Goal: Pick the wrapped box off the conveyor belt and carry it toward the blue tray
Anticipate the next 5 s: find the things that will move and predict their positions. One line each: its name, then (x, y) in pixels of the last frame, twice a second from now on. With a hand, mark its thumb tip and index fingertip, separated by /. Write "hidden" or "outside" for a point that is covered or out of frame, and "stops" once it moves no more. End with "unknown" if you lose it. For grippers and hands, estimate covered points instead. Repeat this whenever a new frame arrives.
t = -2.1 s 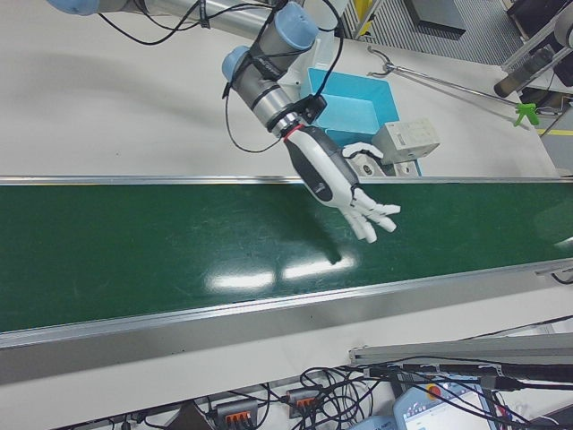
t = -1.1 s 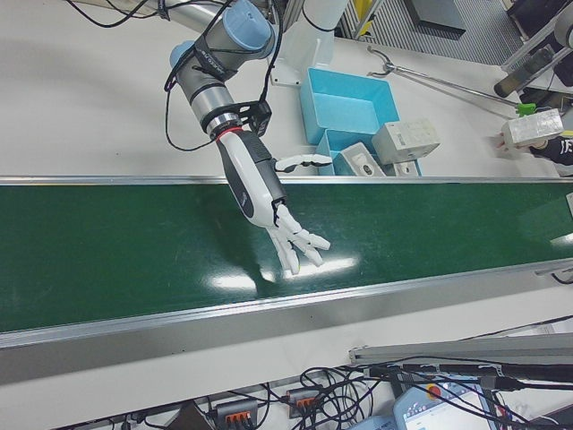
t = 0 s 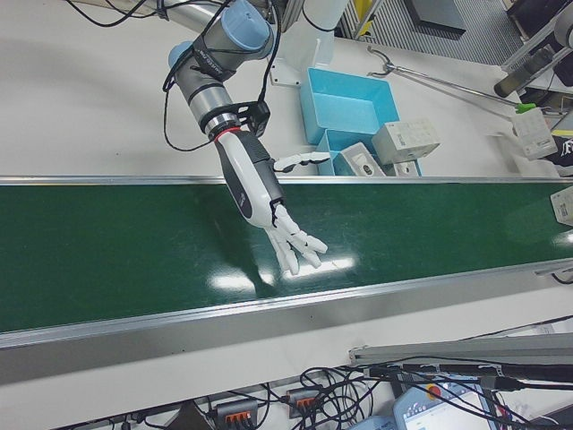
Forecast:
large wrapped white box: (571, 198) (571, 199) (569, 199) (563, 199) (558, 200) (551, 200) (543, 200) (535, 201) (527, 201) (516, 201) (506, 202)
small wrapped white box: (534, 133) (533, 138) (539, 143) (548, 148) (556, 153) (552, 148) (546, 143) (542, 139) (541, 145) (533, 150) (532, 151)
white five-fingered robot hand: (329, 156)/(327, 249) (329, 157)/(327, 248) (327, 158)/(325, 248) (325, 158)/(322, 249) (323, 159)/(319, 251) (327, 157)/(326, 247) (332, 155)/(334, 243) (336, 152)/(341, 240) stops
human hand: (535, 143)/(514, 129) (530, 148)/(519, 150) (532, 152)/(523, 154) (536, 156)/(527, 153) (541, 159)/(531, 152) (537, 156)/(529, 145) (532, 153)/(527, 138) (530, 151)/(528, 131) (546, 156)/(561, 131) (547, 157)/(551, 129) outside

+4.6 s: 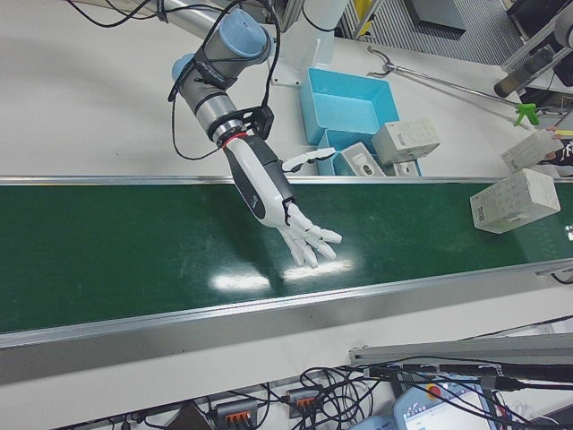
large wrapped white box: (515, 202) (504, 202) (494, 202) (484, 202) (472, 203) (460, 203) (449, 203) (435, 203) (421, 204) (408, 204) (395, 204)

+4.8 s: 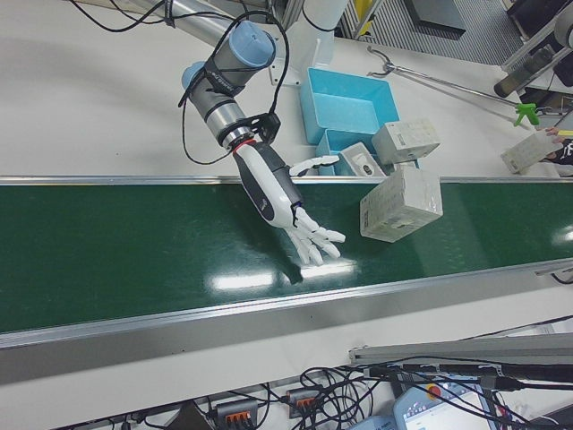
large wrapped white box: (401, 204) (389, 204) (377, 204) (365, 204) (353, 199) (340, 194) (344, 180) (382, 148) (409, 126) stops
white five-fingered robot hand: (339, 159)/(345, 238) (339, 162)/(344, 238) (339, 164)/(344, 238) (338, 167)/(344, 238) (333, 166)/(343, 233) (326, 165)/(342, 227) (336, 153)/(352, 214) (378, 121)/(386, 184) (407, 97)/(413, 164) (407, 93)/(426, 162) (407, 90)/(439, 161)

